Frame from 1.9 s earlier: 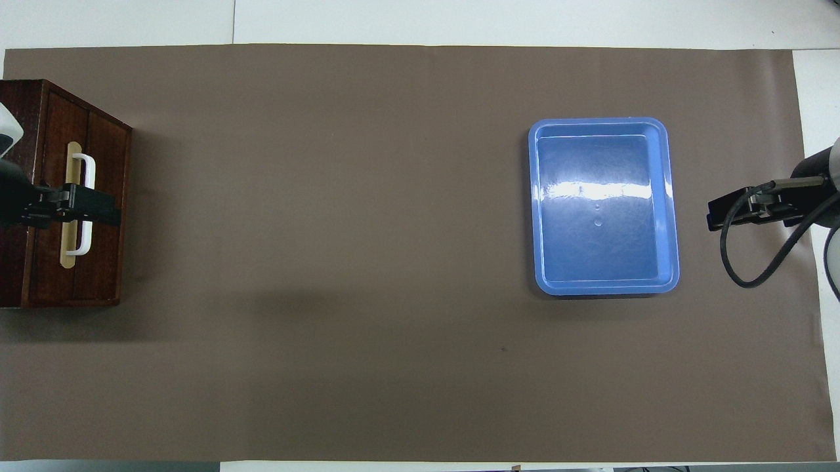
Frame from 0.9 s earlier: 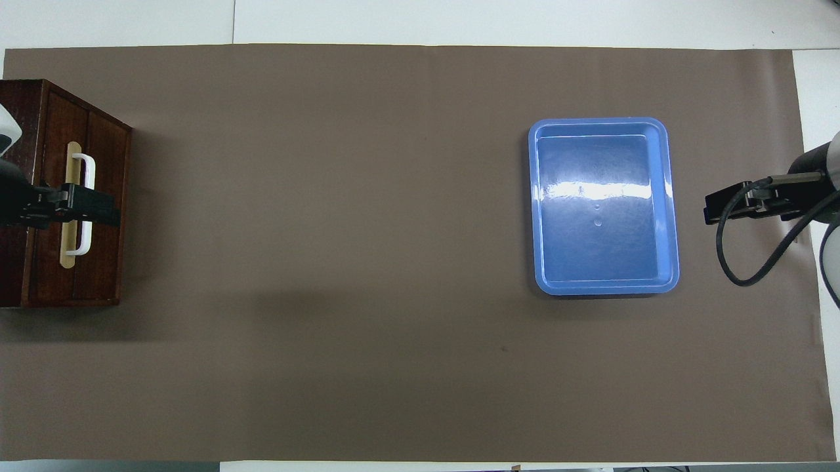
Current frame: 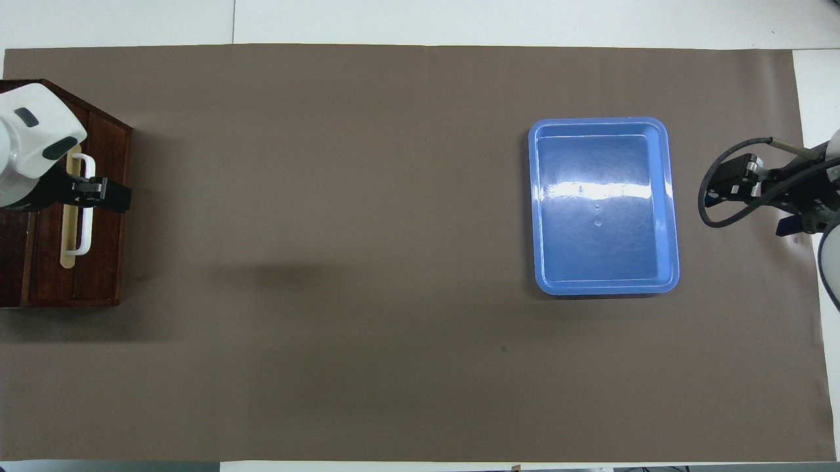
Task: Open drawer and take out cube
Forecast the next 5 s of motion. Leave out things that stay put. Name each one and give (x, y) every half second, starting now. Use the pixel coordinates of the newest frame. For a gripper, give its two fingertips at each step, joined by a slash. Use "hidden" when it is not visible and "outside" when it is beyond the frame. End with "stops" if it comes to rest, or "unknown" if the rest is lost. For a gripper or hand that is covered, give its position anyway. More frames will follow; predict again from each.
wooden drawer with white handle: (55, 197) (55, 197) (55, 197) (55, 197) (55, 197) (64, 196) (78, 196) (93, 195) (104, 193) (110, 193) (112, 193)
robot's left gripper: (114, 205)/(43, 201) (142, 202)/(78, 189) (139, 200)/(78, 189) (137, 199)/(77, 187) (141, 197)/(83, 186) (173, 188)/(115, 181) (210, 180)/(155, 179) (231, 174)/(177, 177) (247, 167)/(193, 174) stops
robot's right gripper: (780, 226)/(711, 200) (750, 239)/(695, 193) (702, 249)/(666, 191) (662, 248)/(639, 187) (622, 222)/(610, 160) (556, 212)/(540, 153) (508, 200)/(496, 142) (490, 209)/(476, 153) (491, 215)/(476, 159) stops

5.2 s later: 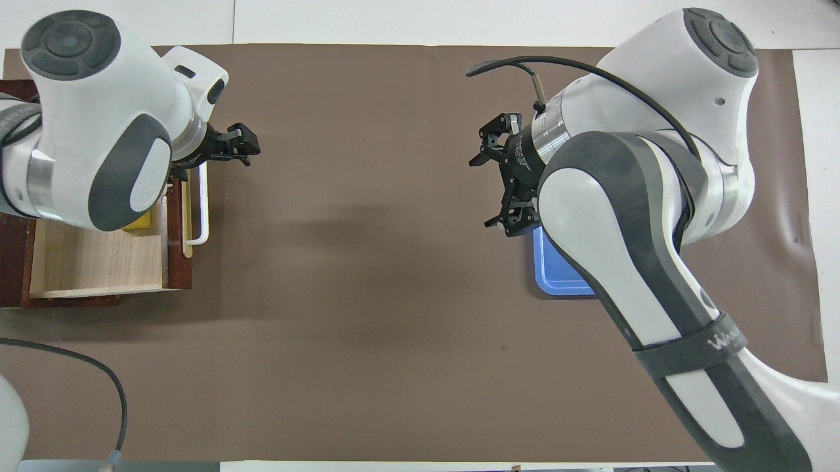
yellow cube: (126, 211) (126, 211) (126, 211) (126, 211) (126, 211) (126, 211) (126, 211) (126, 211) (127, 171) (240, 174) (295, 178)
robot's left gripper: (242, 161)/(185, 175) (175, 133)/(125, 172) (63, 141)/(41, 200) (74, 171)/(77, 227) (105, 187)/(107, 241) (106, 188)/(110, 241) (108, 189)/(112, 241) (115, 200)/(117, 231) (105, 156)/(106, 190) (226, 159)/(232, 192) (277, 165)/(283, 198)
robot's right gripper: (490, 221)/(475, 165) (490, 221)/(475, 165) (489, 221)/(474, 165) (489, 222)/(474, 165) (489, 222)/(474, 165) (481, 219)/(467, 162) (440, 194)/(430, 137) (422, 183)/(414, 127) (413, 184)/(406, 128) (416, 185)/(409, 130) (416, 193)/(410, 139)

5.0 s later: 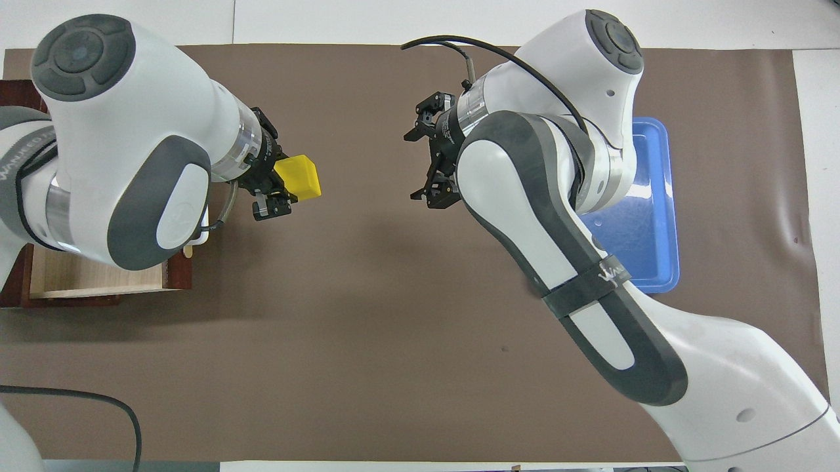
yellow cube: (298, 178) (318, 179) (333, 179) (333, 177) (333, 178) (336, 180) stops
robot's left gripper: (280, 165)/(286, 198) (312, 166)/(319, 199) (316, 166)/(325, 199) (316, 165)/(325, 198) (316, 165)/(325, 197) (317, 167)/(326, 198) stops
robot's right gripper: (415, 193)/(409, 140) (426, 191)/(419, 137) (415, 195)/(409, 141) (394, 216)/(384, 162) (383, 225)/(368, 172) (378, 216)/(363, 163) (370, 199)/(357, 147) (356, 208)/(344, 156) (350, 210)/(339, 160) (346, 201)/(339, 168) (347, 199)/(340, 166)

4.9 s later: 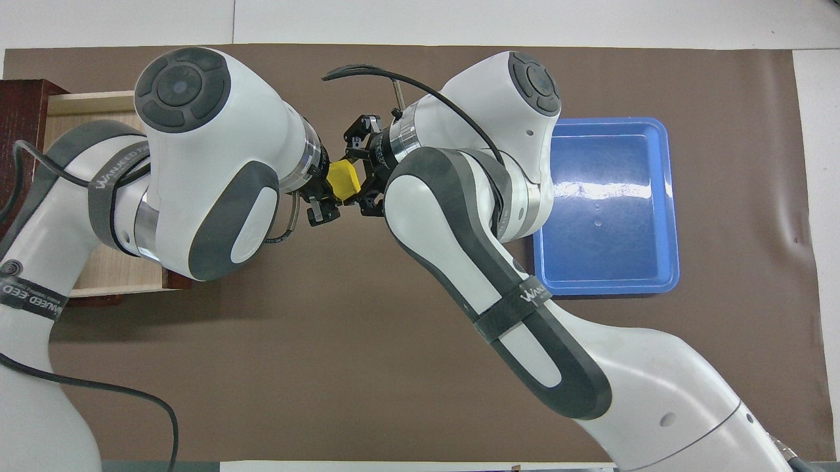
wooden drawer with white handle: (112, 193) (112, 193) (112, 193) (105, 193) (99, 193) (78, 194) (61, 194) stops
yellow cube: (341, 181) (341, 180) (392, 141) (479, 156) (566, 173) (606, 198) (609, 211) (612, 220) stops
robot's left gripper: (324, 169)/(332, 201) (294, 149)/(311, 203) (221, 154)/(232, 206) (186, 165)/(192, 217) (172, 163)/(175, 216) (122, 163)/(123, 216) (71, 167)/(69, 220) (56, 168)/(52, 221) (57, 169)/(44, 224) (83, 183)/(35, 227) (102, 223)/(39, 242)
robot's right gripper: (347, 200)/(339, 167) (350, 197)/(342, 164) (396, 161)/(391, 127) (521, 137)/(520, 103) (581, 180)/(581, 151) (604, 219)/(604, 191) (605, 227)/(604, 200) (610, 236)/(610, 210) (609, 238)/(609, 212) (616, 242)/(613, 196) (648, 232)/(628, 179)

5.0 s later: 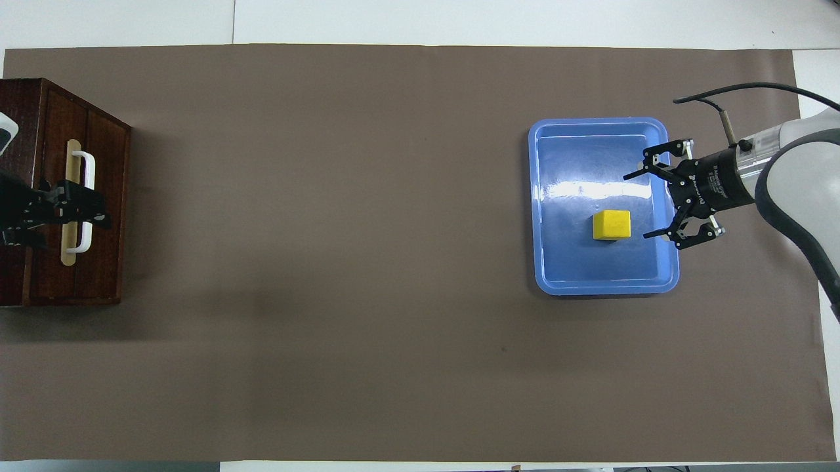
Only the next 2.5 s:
robot's left gripper: (103, 220)/(41, 240) (108, 238)/(44, 246) (119, 239)/(55, 242) (120, 226)/(54, 230) stops
robot's right gripper: (643, 232)/(625, 179) (723, 229)/(673, 190) (766, 223)/(701, 221) (777, 220)/(710, 222) (766, 220)/(699, 223) (769, 218)/(701, 221)

